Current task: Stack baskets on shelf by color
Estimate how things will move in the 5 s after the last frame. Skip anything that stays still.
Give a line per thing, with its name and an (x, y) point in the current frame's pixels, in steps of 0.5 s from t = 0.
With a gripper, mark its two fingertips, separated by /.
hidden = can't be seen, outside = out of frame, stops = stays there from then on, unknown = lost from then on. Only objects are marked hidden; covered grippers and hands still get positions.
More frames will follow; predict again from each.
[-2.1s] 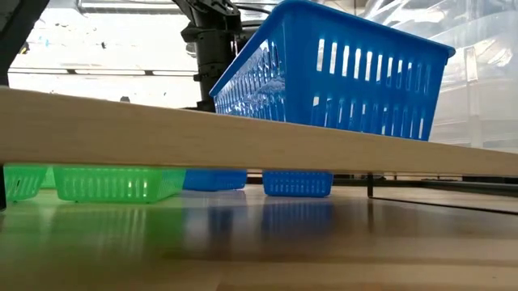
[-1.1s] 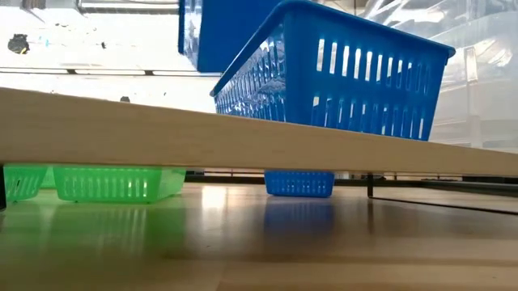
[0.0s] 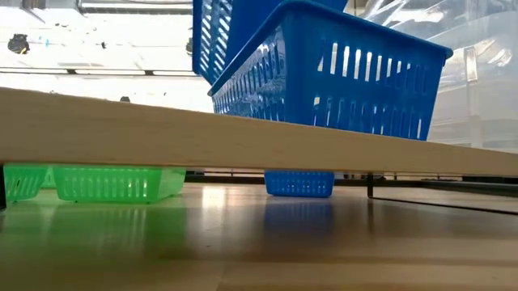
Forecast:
blue plastic basket: (325, 79) (312, 86) (299, 94) (299, 94) (299, 94) (299, 94) (299, 94) (305, 91) (329, 81) stops
blue plastic basket: (267, 29) (283, 56) (299, 82) (299, 82) (299, 82) (299, 82) (299, 82) (305, 80) (329, 69) stops
black robot gripper: outside outside outside (180, 13)/(186, 10) (218, 52)/(225, 50) (239, 68)/(248, 66) (232, 72)/(241, 71) (217, 103)/(225, 102) (222, 95)/(230, 93) (243, 72)/(253, 70) (265, 90)/(279, 87)

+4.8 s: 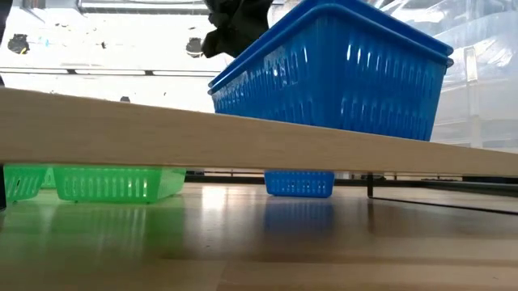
blue plastic basket: (299, 174) (299, 174) (299, 174) (299, 174) (293, 174) hidden hidden (257, 42) (250, 18) (252, 11) (262, 18)
black robot gripper: (259, 77)/(271, 74) (274, 109)/(291, 105) (274, 129)/(298, 123) (255, 155)/(279, 150) (260, 162)/(266, 162) (254, 145)/(261, 145) (249, 129)/(255, 129) (244, 43)/(251, 43) outside outside outside

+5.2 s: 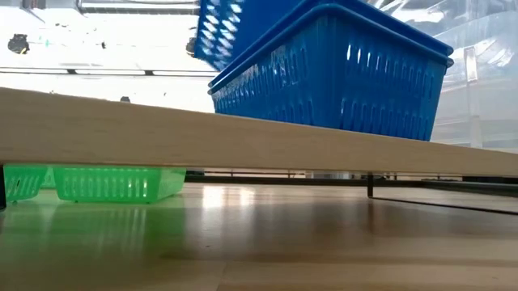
blue plastic basket: (332, 81) (319, 81) stops
blue plastic basket: (332, 68) (319, 69) stops
blue plastic basket: (265, 21) (286, 34) (317, 56) stops
green plastic basket: (119, 175) (119, 175) (119, 175) (119, 175) (119, 175) (119, 175) (122, 175) (142, 152) (177, 50) (183, 0) (148, 2)
black robot gripper: outside outside outside outside (168, 82)/(174, 78) (144, 147)/(168, 147) (142, 163)/(168, 163) (153, 142)/(161, 142) (157, 53)/(163, 53) outside outside

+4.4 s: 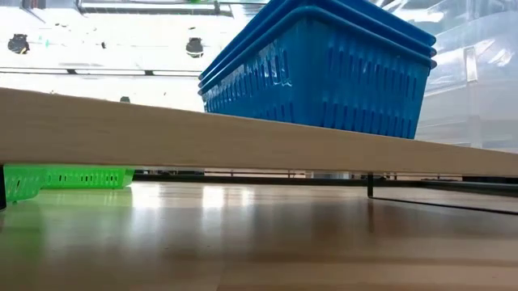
green plastic basket: (190, 0) (155, 2) (119, 3) (112, 7) (121, 22) (121, 40) stops
black robot gripper: outside outside outside outside outside outside outside (93, 139)/(121, 139) (93, 153)/(121, 153) (112, 152)/(139, 152) (124, 152)/(149, 152)

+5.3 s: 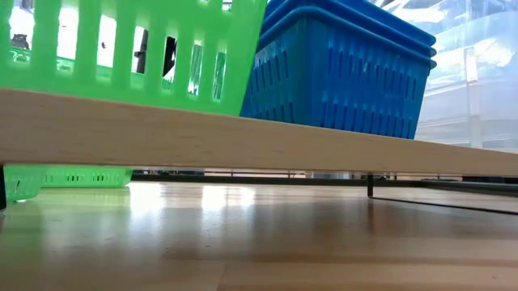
green plastic basket: (82, 171) (82, 171) (88, 169) (98, 152) (120, 83) (111, 55) (102, 27) (96, 10) (94, 12) (98, 12) (104, 22)
black robot gripper: (125, 154)/(150, 154) (124, 160)/(142, 160) (128, 160)/(139, 160) (136, 144)/(142, 144) (155, 81)/(162, 81) outside outside outside outside outside outside

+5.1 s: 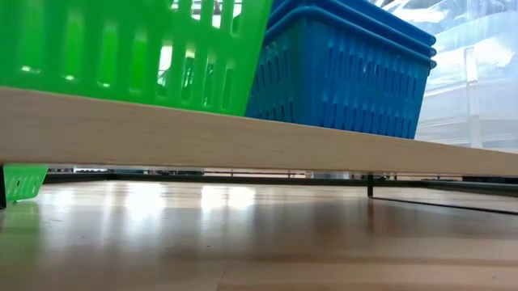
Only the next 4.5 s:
green plastic basket: (123, 42) (119, 45) (114, 48) stops
green plastic basket: (105, 24) (108, 29) (111, 33) stops
green plastic basket: (11, 175) (11, 175) (11, 175) (11, 175) (11, 175) (10, 175) (8, 174) (6, 172) (4, 171) (1, 171)
black robot gripper: outside outside outside outside outside (143, 34)/(155, 32) (99, 77)/(111, 76) (55, 121)/(66, 121) (26, 148)/(35, 148) (19, 150)/(27, 150)

